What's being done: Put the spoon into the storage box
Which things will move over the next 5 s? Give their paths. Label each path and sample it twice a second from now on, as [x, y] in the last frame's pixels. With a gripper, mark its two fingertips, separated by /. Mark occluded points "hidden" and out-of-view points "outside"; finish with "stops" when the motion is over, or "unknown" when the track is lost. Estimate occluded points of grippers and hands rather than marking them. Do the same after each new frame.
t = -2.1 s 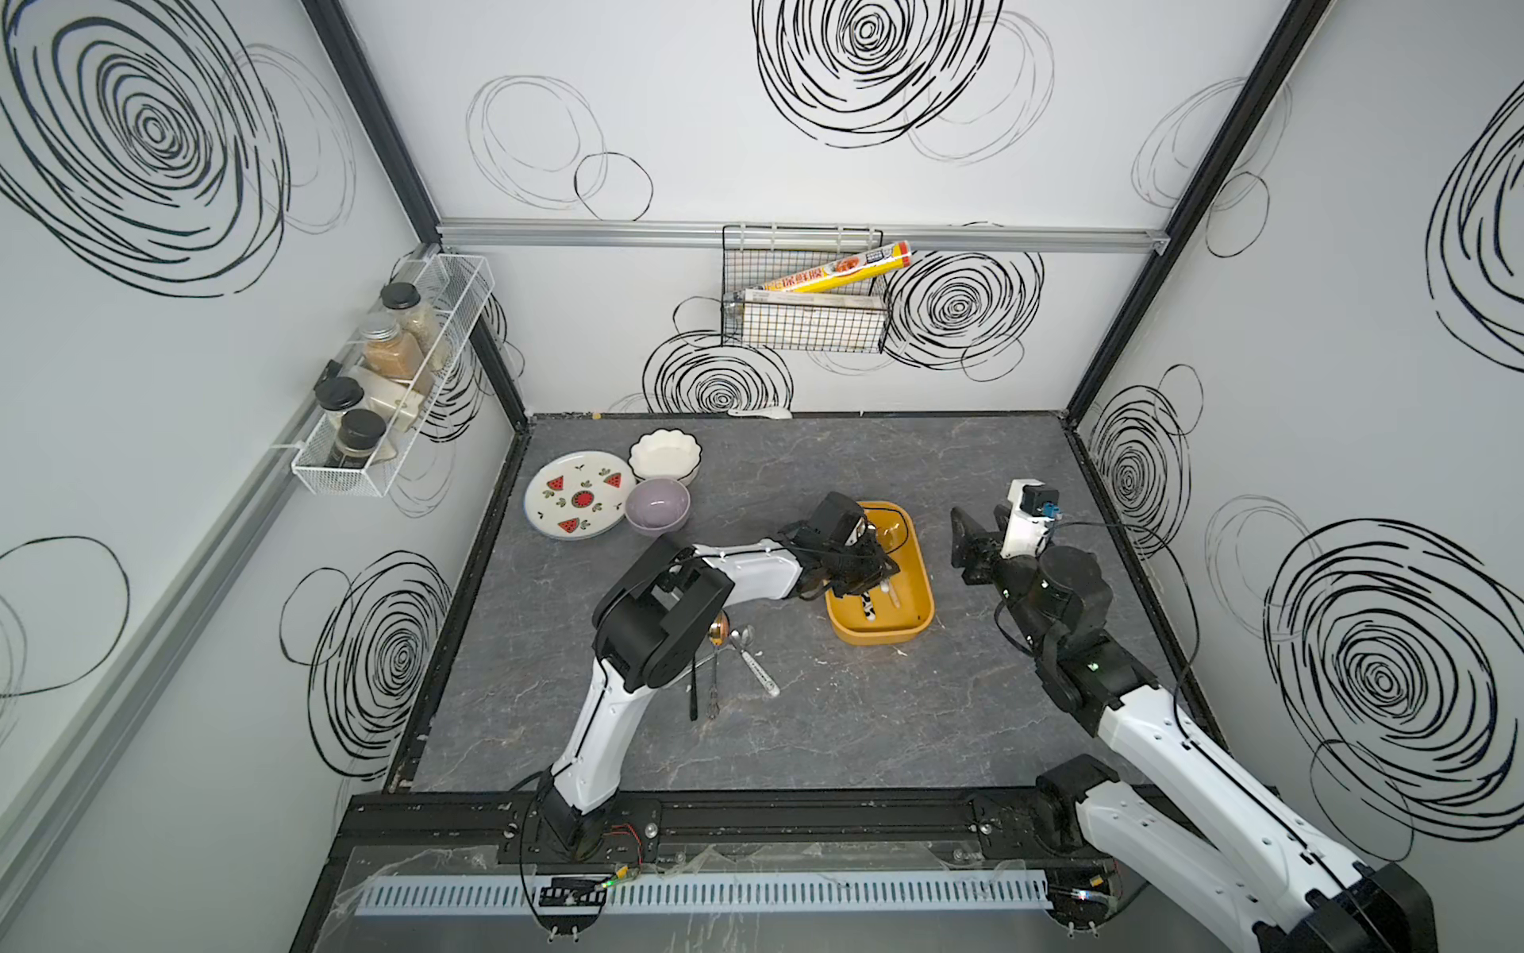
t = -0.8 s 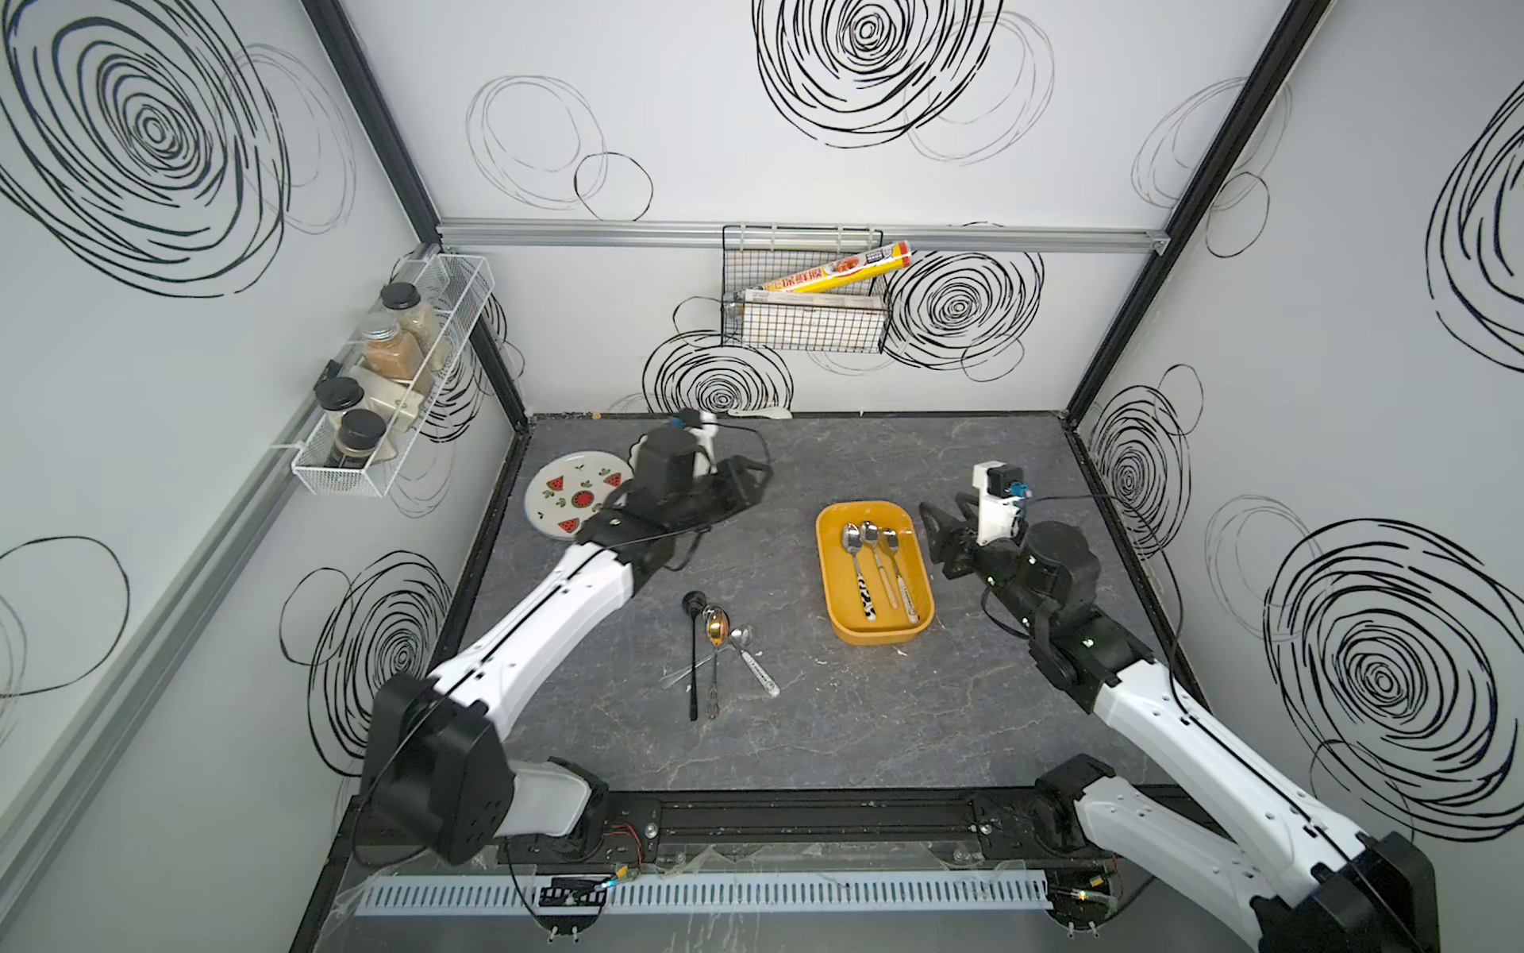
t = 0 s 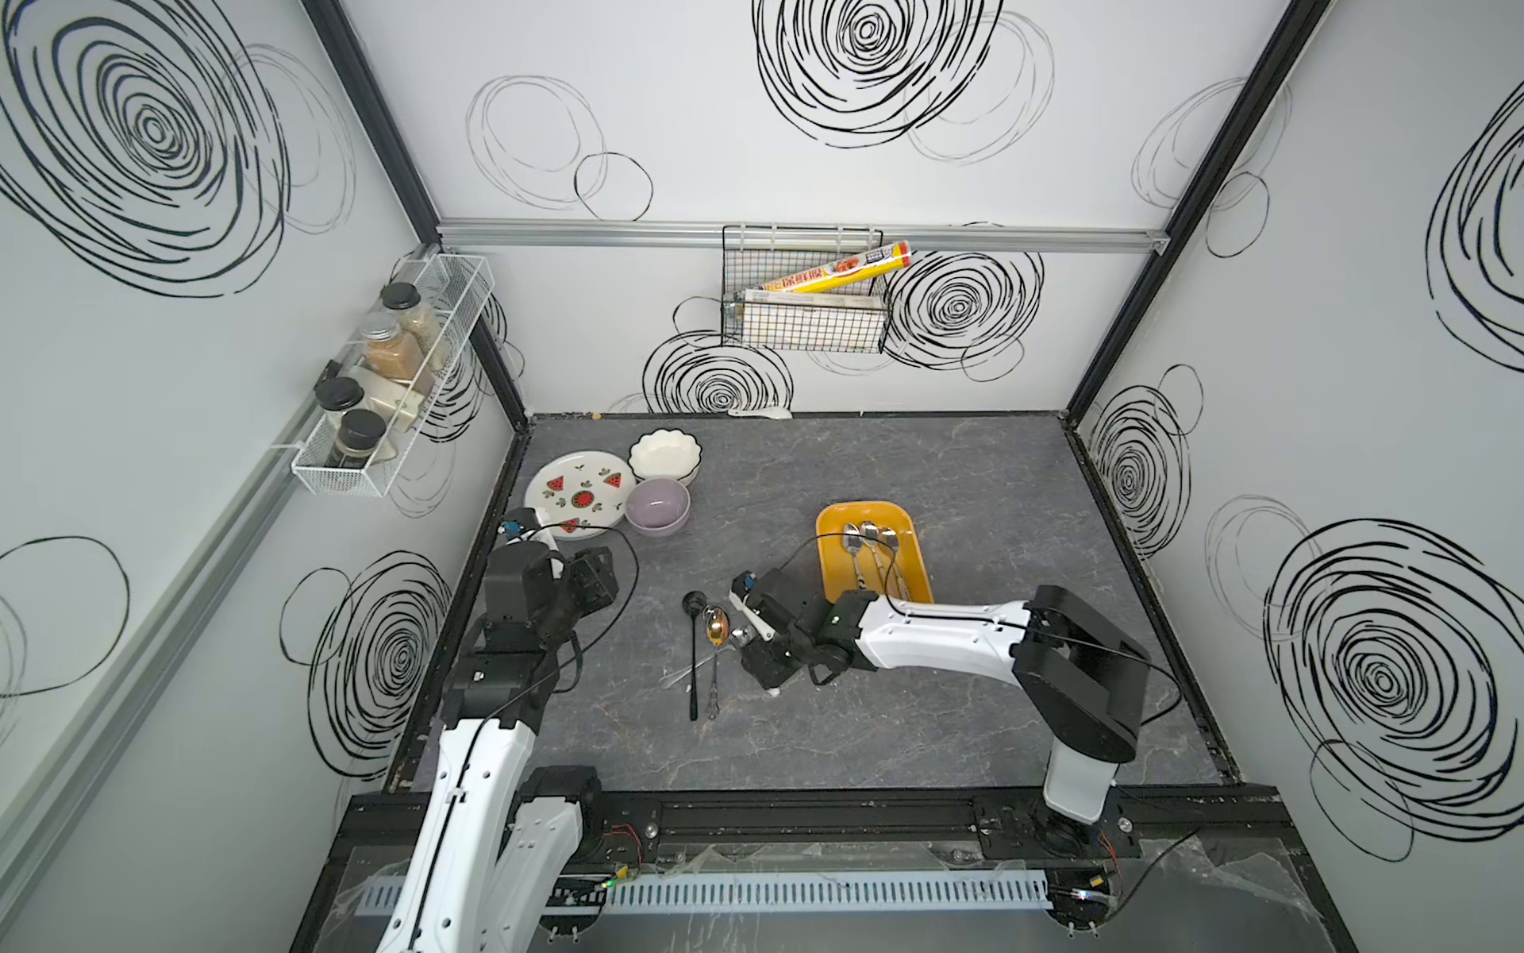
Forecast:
white-handled spoon: [753, 662] hidden [754, 663] [750, 653] [768, 566] [854, 535] [848, 559] [844, 569] stops
robot's left gripper: [580, 565]/[608, 551] [582, 567]/[610, 553] [583, 567]/[610, 554] [582, 567]/[611, 554] [581, 567]/[611, 554] [583, 568]/[613, 554] [586, 568]/[615, 555] [590, 568]/[619, 554] [619, 579]/[648, 568] [708, 643]/[734, 640] [697, 669]/[721, 666]
robot's right gripper: [745, 667]/[770, 646] [753, 675]/[768, 662] [749, 664]/[762, 653] [750, 644]/[756, 639] [769, 584]/[775, 581] [861, 546]/[867, 545] [840, 574]/[846, 575] [843, 584]/[848, 584] [837, 582]/[856, 583] [857, 543]/[881, 542] [866, 547]/[890, 546]

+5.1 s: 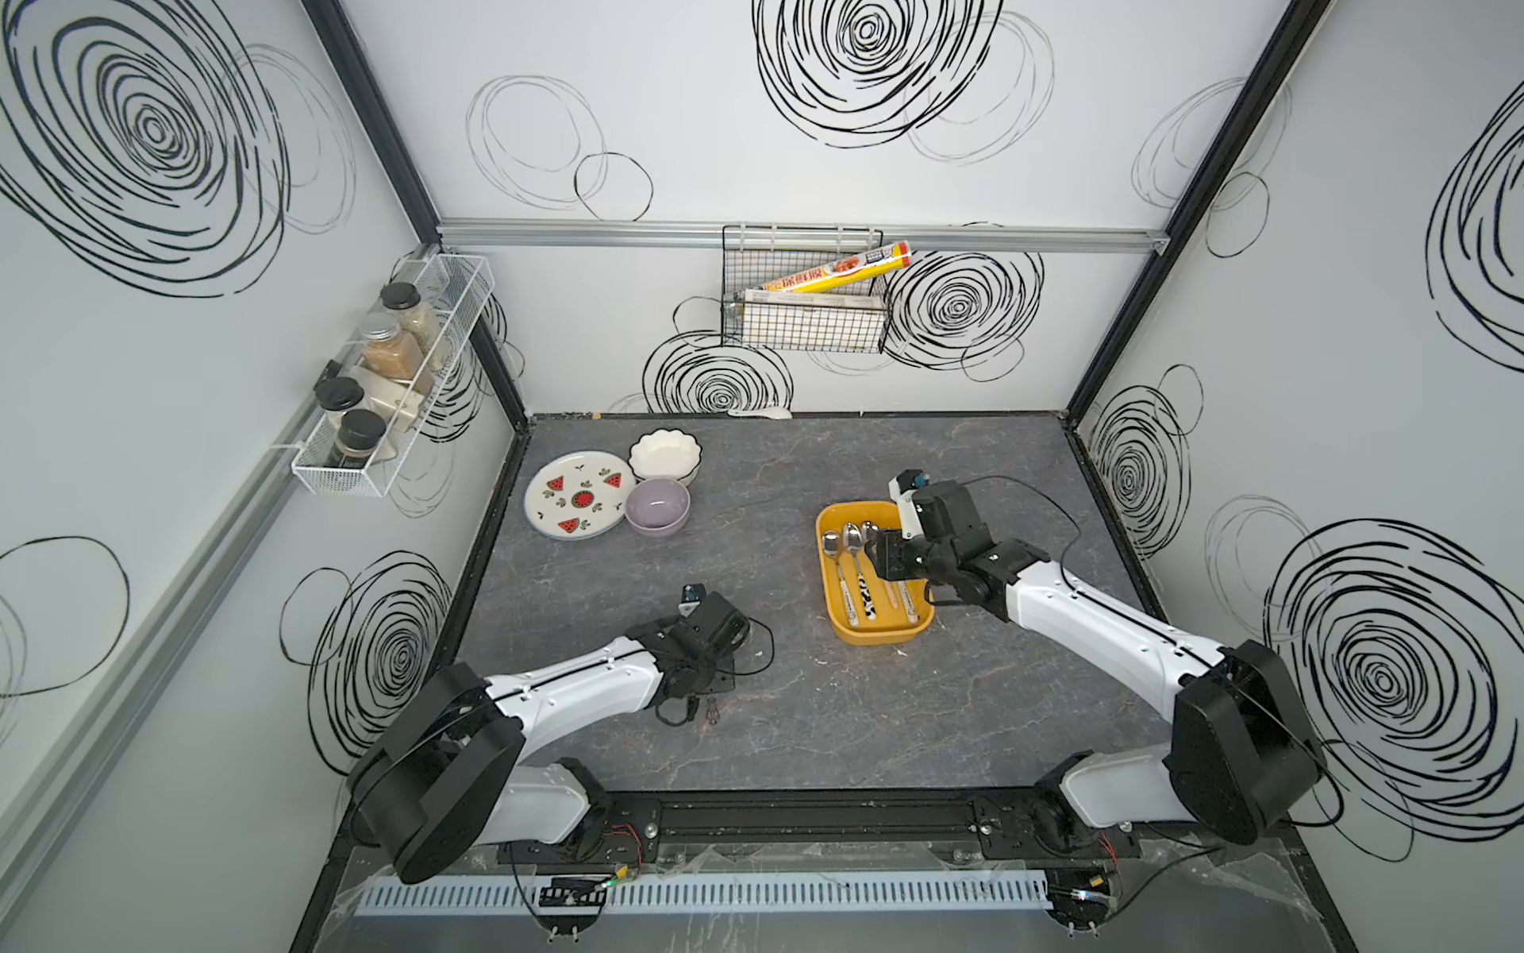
gold spoon: [707, 655] hidden hidden hidden hidden hidden hidden hidden hidden hidden [855, 572]
robot's left gripper: [698, 671]/[722, 669] [698, 663]/[715, 662] [704, 654]/[708, 654] [702, 653]/[706, 652] [747, 593]/[751, 593] [843, 542]/[847, 543] [866, 553]/[870, 553] [854, 567]/[857, 567] [852, 576]/[861, 576] [852, 557]/[866, 556] [688, 524]/[710, 519]
robot's right gripper: [866, 547]/[890, 546] [866, 548]/[891, 546] [872, 537]/[897, 535] [884, 530]/[908, 528] [905, 533]/[930, 532] [921, 537]/[947, 537] [922, 536]/[948, 536] [921, 536]/[947, 536] [917, 540]/[942, 539] [916, 539]/[942, 538] [870, 548]/[893, 547]

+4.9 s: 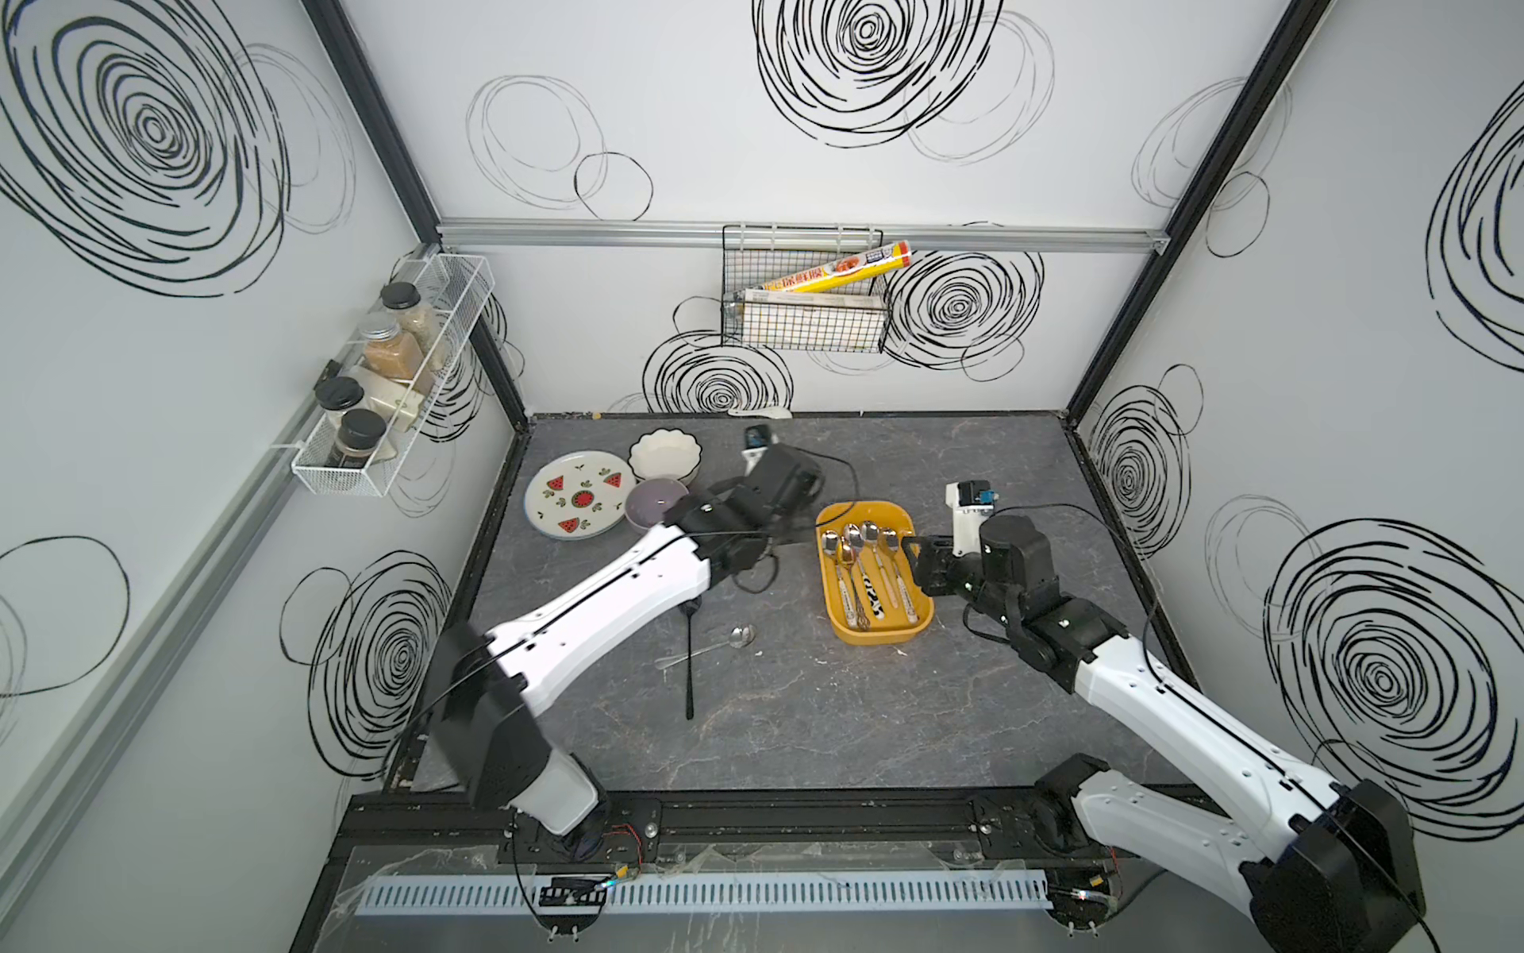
thin silver spoon: [712, 646] [712, 646] [712, 646] [710, 646] [703, 648] [700, 650] [751, 608] [805, 567] [816, 563] stops
robot's left gripper: [775, 509]/[795, 506] [613, 582]/[635, 573] [626, 583]/[648, 575] [629, 582]/[652, 574] [630, 582]/[652, 574] [630, 583]/[652, 575] [640, 587]/[664, 580] [737, 590]/[770, 608] [774, 558]/[800, 589] [790, 566]/[811, 597] [796, 575]/[808, 595]
robot's right gripper: [901, 541]/[926, 541] [751, 609]/[773, 601] [739, 641]/[763, 634] [741, 643]/[761, 638] [739, 638]/[749, 636] [744, 631]/[745, 630] [791, 588]/[792, 587] [844, 546]/[846, 546] [852, 553]/[853, 552] [851, 564]/[853, 564] [850, 568]/[851, 568]

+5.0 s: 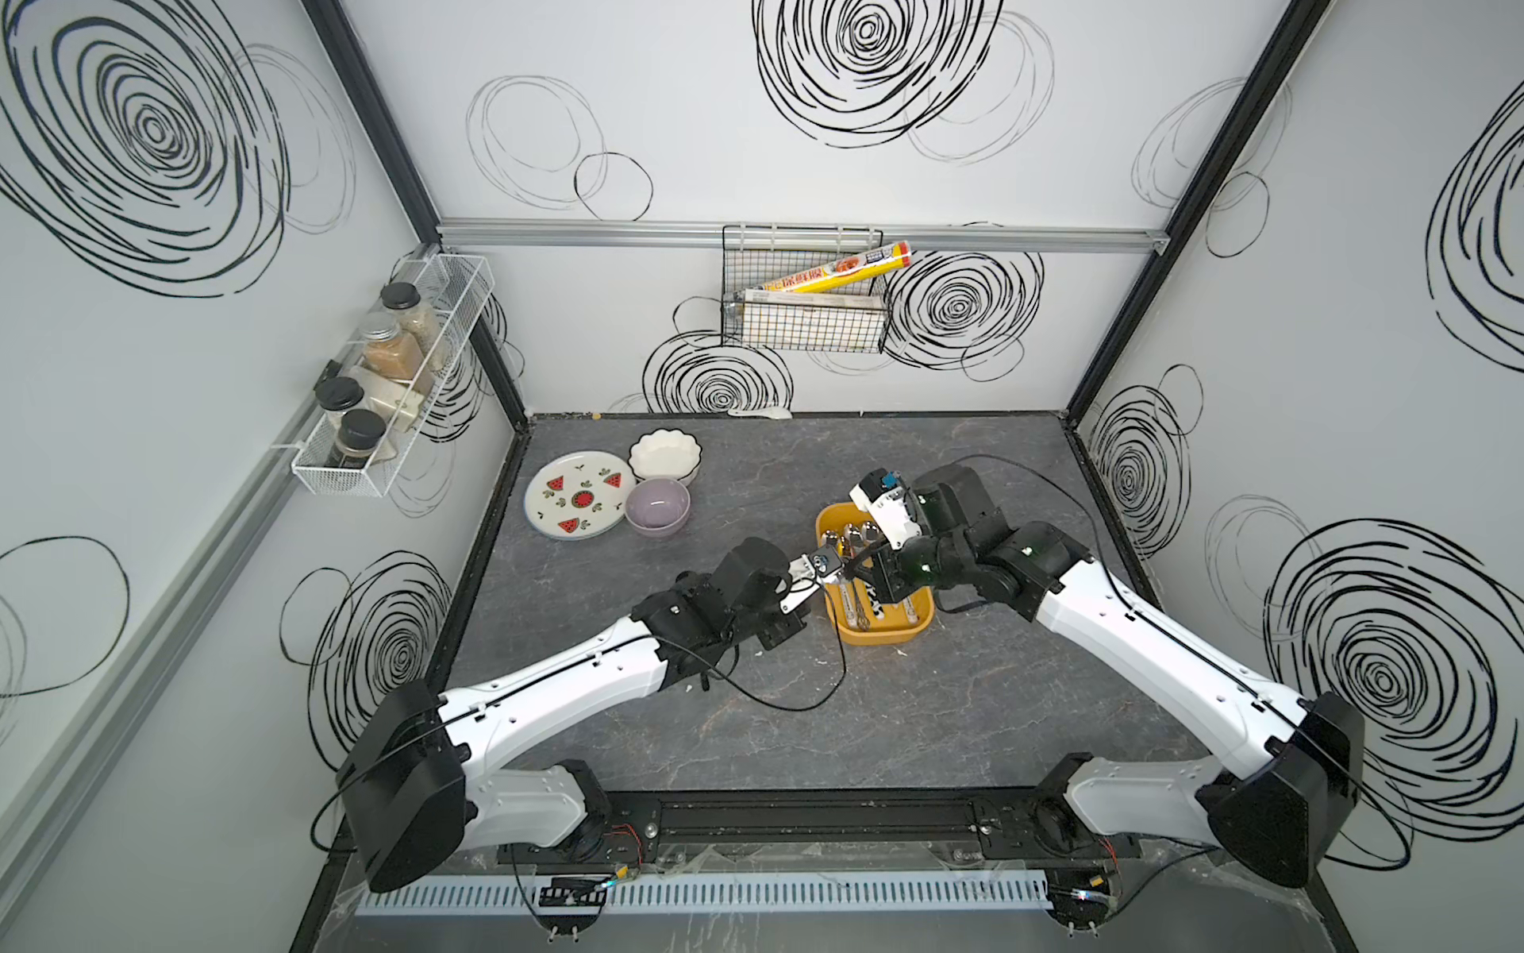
thin silver spoon: [819, 574] [819, 579] hidden hidden hidden hidden hidden [874, 569] stops
robot's left gripper: [796, 575]/[808, 595] [803, 587]/[806, 592] [835, 556]/[840, 560] [870, 536]/[873, 536] [883, 555]/[886, 554] [881, 562]/[886, 560] [882, 561]/[892, 557] [880, 560]/[892, 555] [741, 491]/[770, 484] [578, 566]/[613, 553] [584, 569]/[621, 558]
robot's right gripper: [850, 568]/[851, 568] [847, 568]/[855, 563] [923, 535]/[954, 537] [957, 560]/[985, 568] [953, 555]/[980, 562] [950, 555]/[977, 562] [946, 558]/[972, 564] [944, 555]/[970, 562] [915, 551]/[941, 554] [735, 591]/[761, 582] [682, 614]/[706, 603]

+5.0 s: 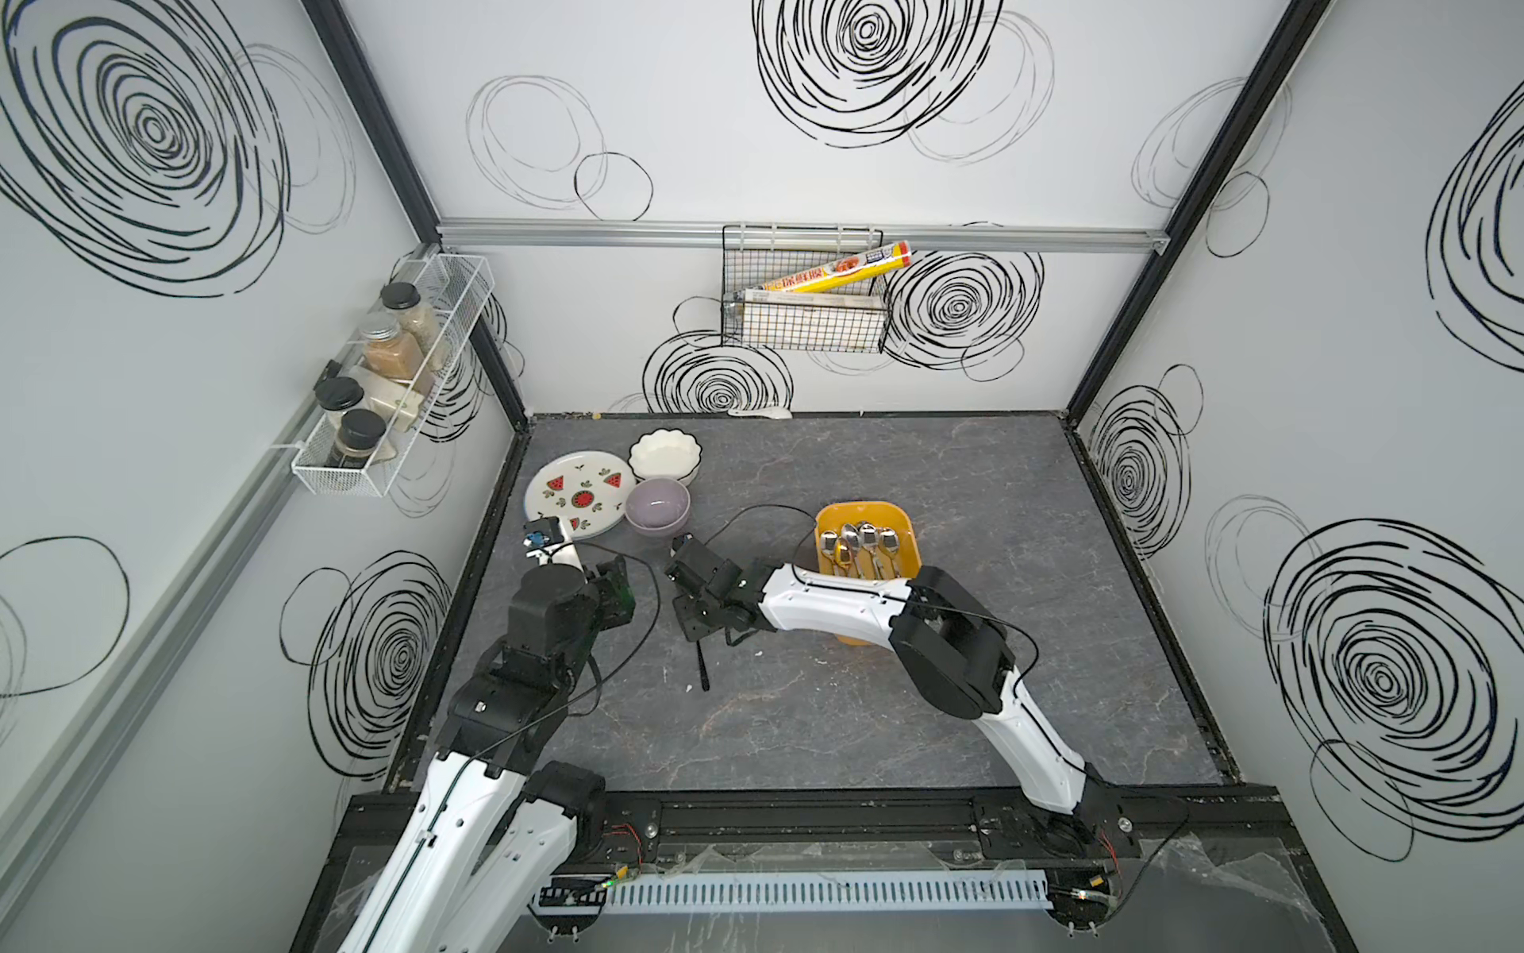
black spoon: [695, 624] [700, 624] [710, 627] [764, 615] [783, 610] [779, 619] [770, 603] [760, 577] [753, 555] stops
robot's left gripper: [584, 569]/[621, 558] [586, 570]/[622, 560] [589, 571]/[626, 561] [650, 556]/[683, 539] [725, 563]/[741, 545] [736, 565]/[746, 553] [743, 553]/[745, 551] [711, 479]/[713, 476] [712, 492]/[713, 489] [716, 494]/[718, 491] [699, 507]/[723, 472]
robot's right gripper: [682, 615]/[706, 604] [695, 614]/[707, 608] [708, 615]/[710, 614] [762, 581]/[764, 580] [773, 601]/[775, 600] [763, 610]/[764, 608] [757, 609]/[775, 596] [765, 603]/[800, 572] [764, 595]/[795, 570] [767, 578]/[784, 564] [769, 579]/[772, 577]

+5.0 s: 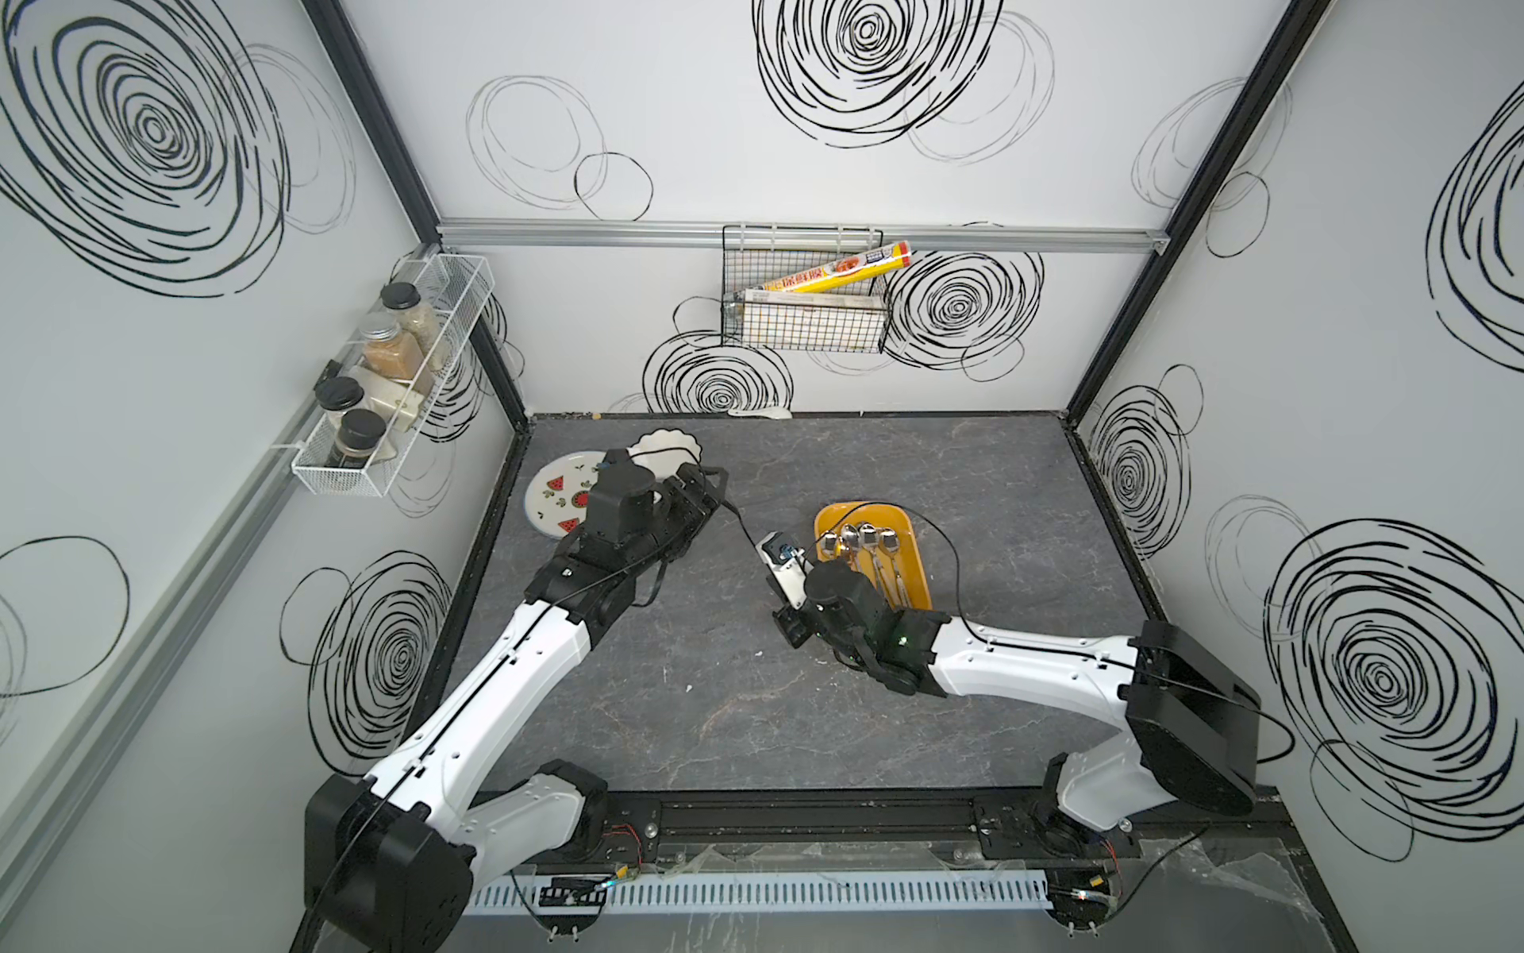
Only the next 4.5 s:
black spoon: [762, 558] [823, 534] [851, 558] stops
robot's left gripper: [699, 507]/[723, 472] [594, 515]/[635, 486] [595, 555]/[633, 538] [594, 568]/[635, 552] [594, 568]/[636, 552] [596, 571]/[638, 554] [581, 550]/[638, 527] [574, 568]/[638, 554] [560, 563]/[620, 549] [571, 544]/[631, 533]
robot's right gripper: [769, 579]/[772, 577] [826, 574]/[828, 573] [855, 603]/[856, 603] [861, 603]/[863, 603] [853, 595]/[860, 599] [856, 590]/[872, 596] [938, 512]/[991, 513] [1008, 556]/[1068, 571] [1013, 548]/[1079, 565] [1005, 536]/[1068, 549]

